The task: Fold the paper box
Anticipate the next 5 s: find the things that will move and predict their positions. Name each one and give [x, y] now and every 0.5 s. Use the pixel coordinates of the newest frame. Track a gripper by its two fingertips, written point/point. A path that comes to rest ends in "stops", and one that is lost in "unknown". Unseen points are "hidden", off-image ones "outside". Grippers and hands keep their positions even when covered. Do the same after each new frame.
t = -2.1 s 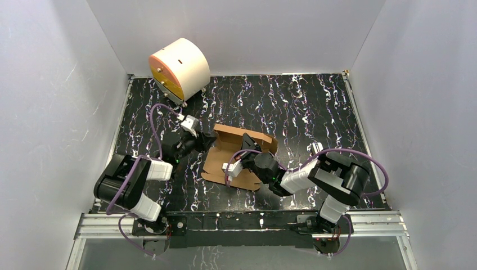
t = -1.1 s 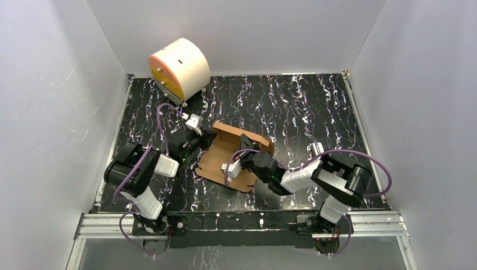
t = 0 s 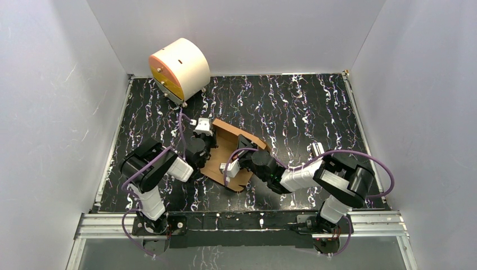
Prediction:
brown cardboard box: [233, 154] [233, 154] [231, 156] [226, 158] [224, 159] [224, 159] [226, 159] [227, 159] [227, 158] [227, 157] [224, 154]
robot's left gripper: [212, 127]/[214, 127] [211, 126]/[213, 126] [202, 131]/[208, 131] [191, 132]/[202, 130] [188, 136]/[204, 133] [211, 151]/[225, 147] [231, 154]/[244, 151] [240, 150]/[253, 146] [247, 146]/[257, 142] [249, 142]/[254, 140] [248, 140]/[251, 139]
robot's right gripper: [238, 136]/[238, 136] [238, 136]/[238, 136] [235, 136]/[235, 136] [236, 143]/[234, 135] [241, 144]/[245, 130] [262, 144]/[272, 134] [267, 147]/[276, 141] [263, 147]/[269, 142] [263, 144]/[263, 143] [261, 145]/[261, 145] [260, 147]/[260, 147]

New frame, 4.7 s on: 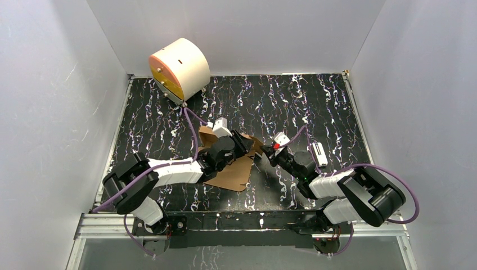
brown cardboard box: [227, 157] [223, 154] [221, 153] [221, 152] [221, 152] [221, 152] [220, 152] [220, 151] stops
robot's left gripper: [248, 142]/[252, 140] [249, 139]/[252, 139] [243, 142]/[247, 142] [234, 152]/[244, 155] [239, 156]/[252, 162] [238, 150]/[251, 154] [236, 149]/[244, 151] stops
robot's right gripper: [261, 145]/[261, 145] [260, 147]/[260, 147] [259, 146]/[259, 146] [259, 147]/[259, 147] [258, 147]/[258, 147] [258, 148]/[258, 148] [258, 148]/[258, 148] [257, 149]/[258, 148] [269, 136]/[272, 134] [252, 145]/[254, 142] [250, 145]/[253, 141]

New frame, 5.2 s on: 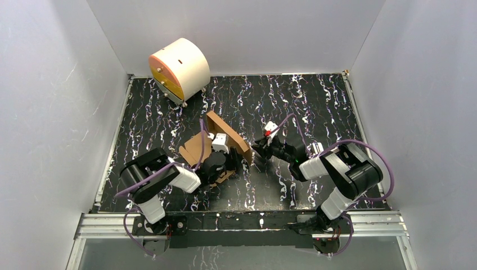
robot's left gripper: [232, 153]/[241, 154] [229, 154]/[240, 156] [232, 146]/[242, 147] [235, 146]/[240, 147] [236, 147]/[240, 147] [218, 144]/[226, 142] [215, 133]/[218, 127] [223, 122]/[224, 118] [221, 122]/[222, 121] [220, 124]/[220, 124] [213, 126]/[213, 126]
robot's right gripper: [252, 145]/[255, 141] [252, 146]/[255, 142] [251, 150]/[254, 146] [249, 156]/[252, 151] [246, 156]/[250, 150] [248, 154]/[253, 148] [246, 160]/[251, 153] [245, 159]/[251, 152] [244, 161]/[252, 152] [241, 166]/[250, 157] [237, 162]/[246, 154]

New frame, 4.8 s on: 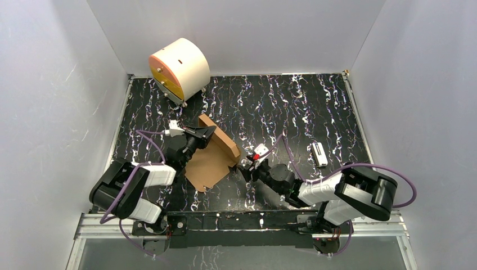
brown cardboard box: [212, 154] [212, 154] [213, 157] [216, 160] [219, 161] [220, 165] stops
robot's left gripper: [215, 126]/[215, 126] [213, 128]/[213, 127] [212, 130]/[212, 130] [213, 134]/[213, 134] [214, 136]/[214, 136] stops
robot's right gripper: [237, 164]/[247, 155] [233, 157]/[241, 151] [232, 147]/[239, 141] [234, 144]/[241, 138] [234, 138]/[240, 134] [237, 145]/[245, 137] [258, 135]/[267, 127] [255, 143]/[260, 137] [248, 150]/[250, 142] [244, 149]/[246, 142] [241, 147]/[243, 141]

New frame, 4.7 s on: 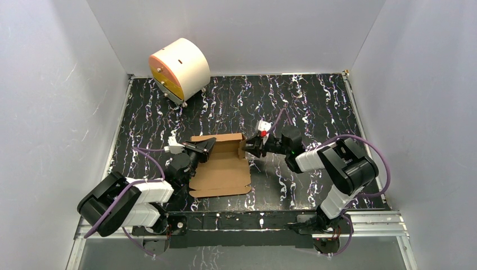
brown cardboard box: [220, 166] [221, 164] [221, 161] [222, 158] [222, 155] [224, 158] [226, 162] stops
robot's left gripper: [215, 138]/[215, 138] [215, 137]/[215, 137] [216, 136]/[216, 136] [216, 136]/[216, 136] [216, 136]/[216, 135] [222, 147]/[223, 142] [207, 136]/[215, 133] [203, 126]/[218, 124] [214, 132]/[226, 130] [219, 133]/[228, 130] [220, 135]/[229, 132]
robot's right gripper: [242, 147]/[244, 141] [240, 146]/[242, 140] [239, 143]/[241, 136] [237, 139]/[239, 134] [237, 134]/[239, 131] [234, 132]/[235, 131] stops

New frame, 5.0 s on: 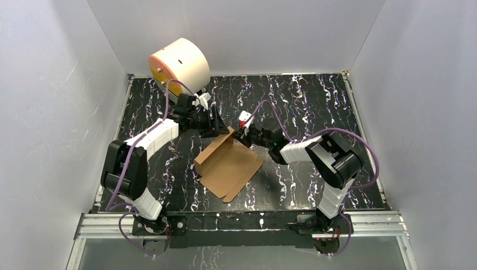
robot's left gripper: [220, 135]/[228, 132] [222, 134]/[227, 131] [221, 134]/[226, 130] [221, 134]/[226, 130] [218, 137]/[225, 133] [200, 125]/[211, 123] [210, 136]/[225, 140] [210, 136]/[225, 141] [209, 136]/[216, 136] [201, 146]/[205, 143] [209, 161]/[213, 155]
robot's right gripper: [232, 134]/[233, 133] [229, 134]/[230, 132] [228, 132]/[228, 131] [230, 127]/[231, 127] [232, 131]/[237, 126] [246, 134]/[261, 125] [262, 141]/[280, 136] [267, 142]/[286, 138] [268, 144]/[286, 139] [262, 134]/[281, 127] [254, 131]/[272, 123]

